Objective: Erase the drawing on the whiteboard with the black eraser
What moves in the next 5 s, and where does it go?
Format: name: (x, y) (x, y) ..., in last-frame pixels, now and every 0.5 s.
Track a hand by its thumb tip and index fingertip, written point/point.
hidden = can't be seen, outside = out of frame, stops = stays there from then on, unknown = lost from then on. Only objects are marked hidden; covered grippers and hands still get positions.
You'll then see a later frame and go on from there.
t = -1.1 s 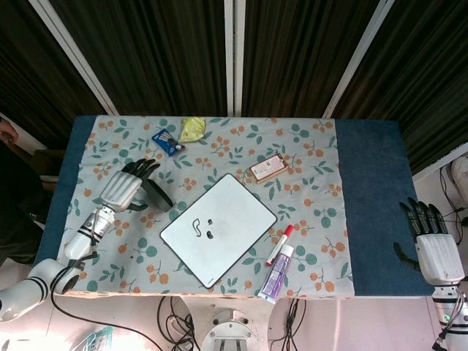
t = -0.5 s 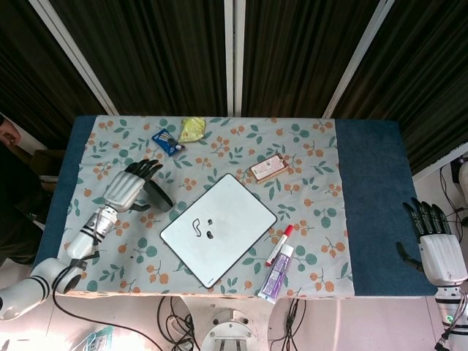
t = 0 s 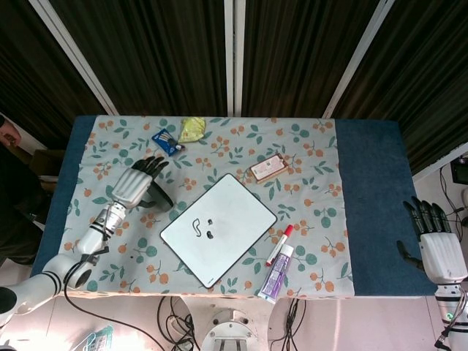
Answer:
black eraser: (157, 195) (162, 193) (164, 191) (170, 188) (170, 188) (170, 188) (171, 187) (181, 194) (188, 213) (190, 236) (202, 234)
left robot hand: (156, 203)/(169, 162) (164, 197)/(176, 158) (166, 195)/(178, 156) (168, 195)/(186, 156) (156, 203)/(179, 171) (163, 197)/(181, 177) (166, 196)/(181, 178) (176, 202)/(189, 185) (183, 220)/(197, 204) (185, 242)/(202, 227) (197, 241)/(213, 225)

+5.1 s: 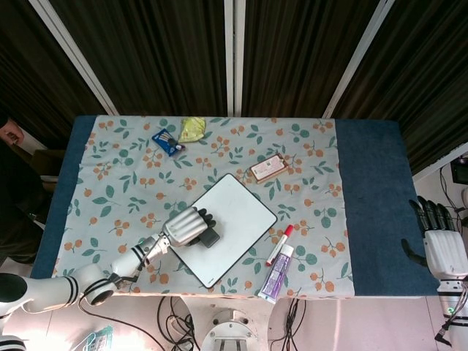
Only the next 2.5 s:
black eraser: (205, 233) (217, 217) (215, 216) (199, 237) (182, 221) (165, 196)
left robot hand: (200, 239)/(216, 223) (212, 224)/(227, 208) (211, 224)/(225, 207) (194, 243)/(211, 226) (177, 229)/(192, 210) (162, 205)/(173, 185)

